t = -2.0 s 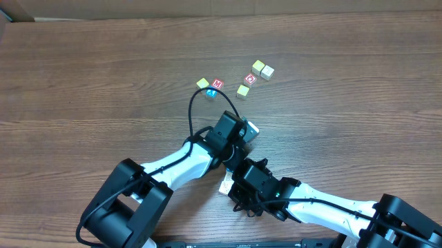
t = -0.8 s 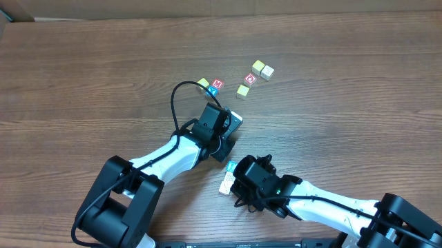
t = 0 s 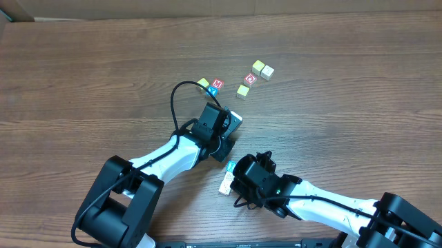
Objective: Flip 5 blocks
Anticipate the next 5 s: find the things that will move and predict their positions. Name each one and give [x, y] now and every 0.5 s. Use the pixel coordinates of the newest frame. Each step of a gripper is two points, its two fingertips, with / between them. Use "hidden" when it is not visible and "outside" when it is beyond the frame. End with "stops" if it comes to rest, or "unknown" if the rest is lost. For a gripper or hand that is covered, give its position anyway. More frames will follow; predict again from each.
robot's left gripper: [225, 142]/[225, 142] [225, 142]/[225, 142] [225, 142]/[225, 142] [225, 142]/[225, 142] [225, 142]/[225, 142] [225, 142]/[225, 142] [223, 144]/[223, 144] [218, 155]/[219, 155] [220, 171]/[220, 171] [222, 177]/[222, 177] [222, 176]/[222, 176]
robot's right gripper: [237, 184]/[237, 184] [237, 184]/[237, 184] [237, 184]/[237, 184] [237, 182]/[237, 182] [238, 182]/[238, 182] [236, 178]/[236, 178] [241, 181]/[241, 181] [254, 179]/[254, 179] stops

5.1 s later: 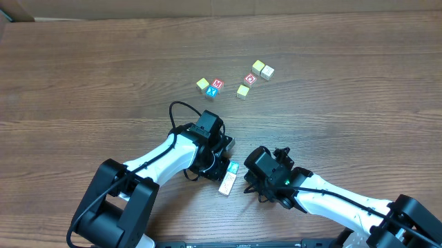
robot's left gripper: [221, 176]/[221, 176] [210, 164]/[210, 164] [213, 162]/[213, 162] [216, 162]/[216, 162] [222, 164]/[223, 164] [225, 166]/[225, 166] [226, 167]/[226, 167] [226, 167]/[226, 167] [226, 167]/[226, 167] [226, 168]/[226, 168] [222, 157]/[222, 157]
robot's right gripper: [255, 178]/[255, 178] [254, 178]/[254, 178] [254, 178]/[254, 178] [249, 182]/[249, 182] [249, 182]/[249, 182] [249, 182]/[249, 182] [249, 182]/[249, 182] [249, 182]/[249, 182] [249, 182]/[249, 182] [249, 182]/[249, 182] [247, 186]/[247, 186]

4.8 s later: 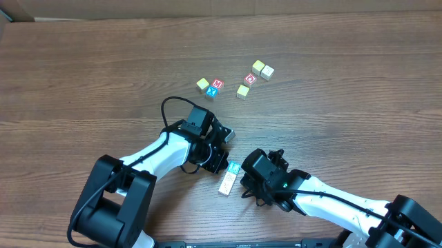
robot's left gripper: [225, 164]/[225, 165] [218, 151]/[218, 151] [220, 150]/[220, 150] [226, 156]/[226, 156] [216, 149]/[216, 149] [205, 166]/[205, 166] [202, 179]/[203, 179] [199, 173]/[199, 173] [207, 201]/[207, 201] [215, 200]/[215, 200] [217, 202]/[217, 202]
robot's right gripper: [249, 183]/[249, 183] [243, 196]/[243, 196] [232, 220]/[232, 220] [218, 228]/[218, 228] [229, 225]/[229, 225] [257, 193]/[257, 193] [268, 157]/[268, 157] [271, 151]/[271, 151] [259, 152]/[259, 152] [254, 149]/[254, 149] [252, 145]/[252, 145]

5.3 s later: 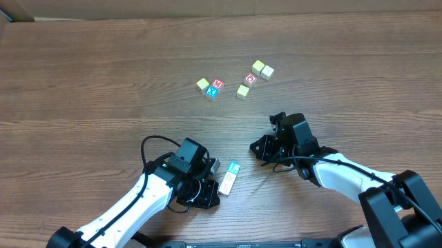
robot's right gripper: [251, 147]/[251, 147] [251, 145]/[251, 145] [251, 145]/[251, 145] [248, 147]/[248, 147] [241, 154]/[241, 154] [241, 158]/[241, 158] [239, 160]/[239, 160] stops

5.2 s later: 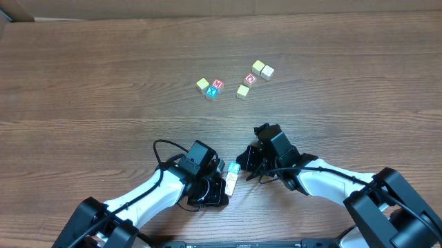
robot's right gripper: [238, 160]/[238, 160] [238, 160]/[238, 160] [238, 159]/[238, 159] [238, 159]/[238, 159] [238, 158]/[238, 158] [238, 158]/[238, 158] [238, 157]/[238, 157] [239, 157]/[239, 157] [245, 153]/[245, 153] [252, 150]/[252, 150] [263, 147]/[263, 147]

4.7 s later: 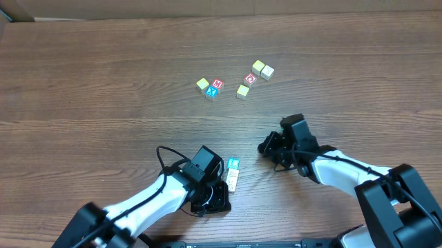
robot's left gripper: [228, 209]/[228, 209] [213, 196]/[213, 196] [213, 164]/[214, 164] [220, 159]/[220, 159] [224, 159]/[224, 159] [227, 160]/[227, 160] [228, 161]/[228, 161] [229, 161]/[229, 161] [224, 132]/[224, 132] [167, 143]/[176, 145] [90, 220]/[134, 237]
robot's right gripper: [260, 147]/[260, 147] [263, 147]/[263, 147] [261, 146]/[261, 146] [260, 145]/[260, 145] [260, 145]/[260, 145] [260, 145]/[260, 145] [260, 145]/[260, 145] [260, 145]/[260, 145] [277, 137]/[277, 137] [316, 133]/[326, 136] [309, 134]/[349, 147]

